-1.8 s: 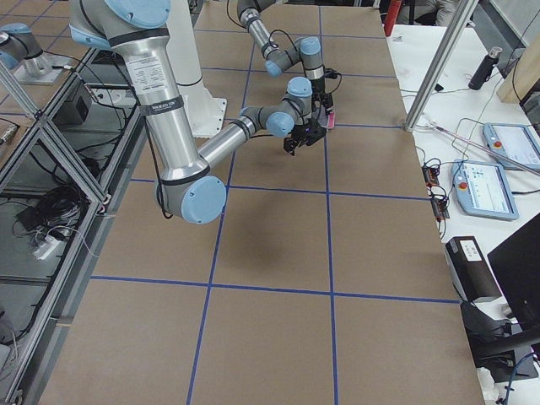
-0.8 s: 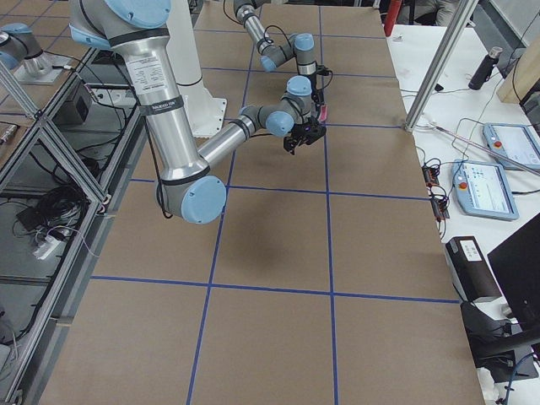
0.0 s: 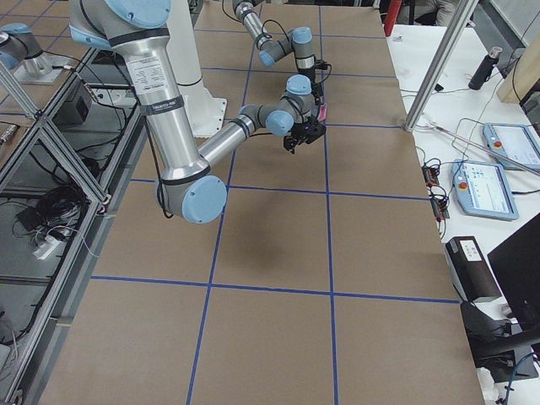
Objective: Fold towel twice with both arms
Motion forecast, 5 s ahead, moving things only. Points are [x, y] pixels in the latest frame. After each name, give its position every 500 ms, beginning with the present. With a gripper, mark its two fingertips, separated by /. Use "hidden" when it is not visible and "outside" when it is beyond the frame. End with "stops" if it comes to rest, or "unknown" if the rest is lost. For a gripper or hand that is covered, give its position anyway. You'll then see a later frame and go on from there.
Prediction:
robot's left gripper: [304, 101]/[316, 104] [305, 101]/[317, 105] [305, 99]/[317, 103] [308, 91]/[321, 93] [314, 88]/[324, 90] [320, 88]/[329, 89] [323, 87]/[332, 89] [325, 98]/[333, 102] [321, 100]/[326, 103] [316, 100]/[320, 102] [315, 101]/[320, 104]
robot's right gripper: [309, 141]/[293, 152] [310, 141]/[293, 152] [310, 141]/[293, 152] [310, 138]/[294, 149] [310, 136]/[294, 148] [311, 136]/[295, 147] [319, 135]/[303, 148] [321, 138]/[306, 152] stops

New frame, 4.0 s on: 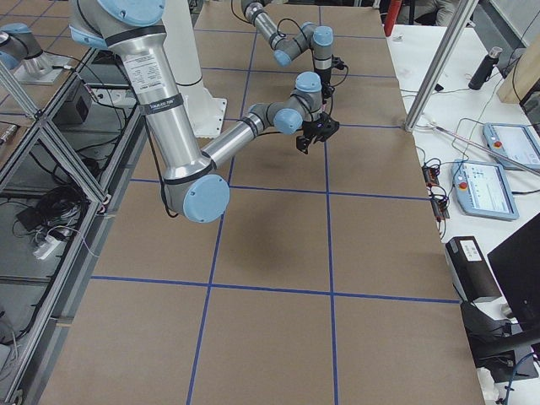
robot's left gripper: [321, 100]/[325, 103] [315, 100]/[320, 103] [315, 101]/[320, 104] [316, 103]/[321, 106] [318, 105]/[319, 105] [320, 105]/[320, 105] [323, 104]/[323, 104] [327, 101]/[334, 105] [330, 95]/[344, 100] [333, 82]/[345, 87] [322, 54]/[326, 61]
robot's right gripper: [321, 139]/[306, 152] [321, 140]/[306, 153] [321, 140]/[306, 153] [321, 140]/[306, 153] [322, 139]/[306, 153] [321, 140]/[306, 153] [321, 140]/[306, 153] [320, 141]/[305, 154] [320, 141]/[305, 154] [327, 143]/[313, 157] [336, 153]/[327, 170]

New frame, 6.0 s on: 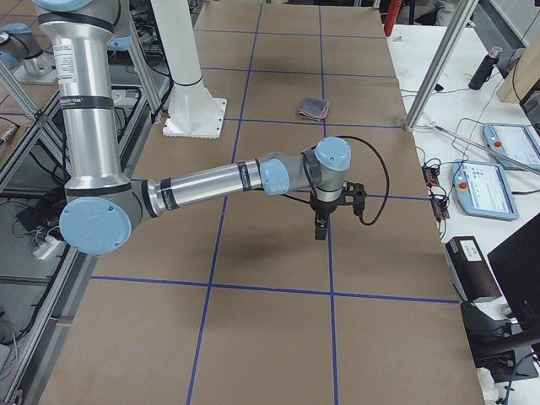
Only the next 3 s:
robot's left gripper: outside/[314, 5] outside outside stops
robot's right gripper: [321, 210]/[320, 234] [304, 232]/[303, 259] [296, 236]/[294, 264] [293, 241]/[291, 269] [288, 248]/[285, 276] [290, 248]/[289, 276] [291, 247]/[289, 275]

